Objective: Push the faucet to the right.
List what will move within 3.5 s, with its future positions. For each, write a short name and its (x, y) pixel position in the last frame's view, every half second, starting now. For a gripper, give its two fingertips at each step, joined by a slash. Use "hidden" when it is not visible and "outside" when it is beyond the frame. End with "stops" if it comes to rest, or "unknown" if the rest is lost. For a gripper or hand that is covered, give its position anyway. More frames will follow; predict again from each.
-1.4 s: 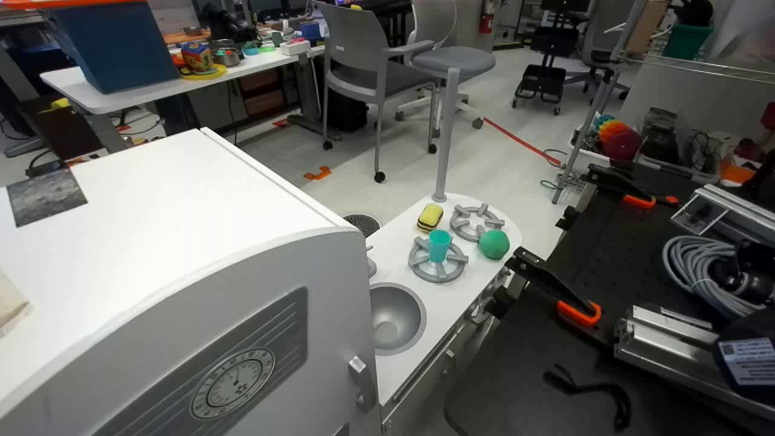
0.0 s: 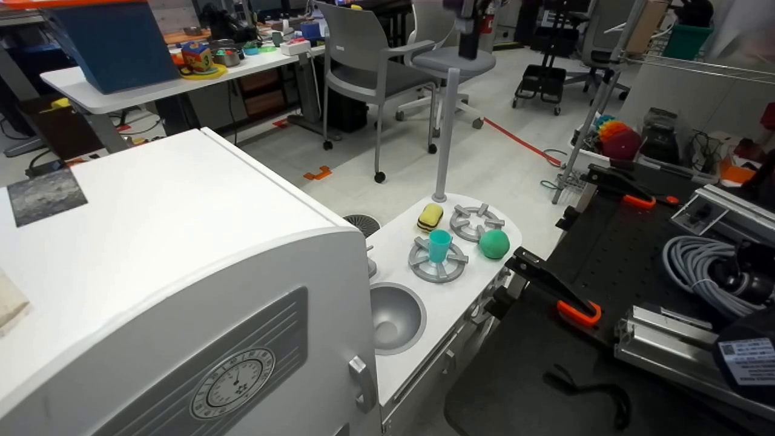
gripper: (523, 37)/(473, 51) (443, 143)/(398, 159) (395, 222)/(357, 246) (385, 246)/(353, 274) (385, 242)/(353, 269) (413, 227)/(378, 247) (450, 188)/(415, 204) unknown

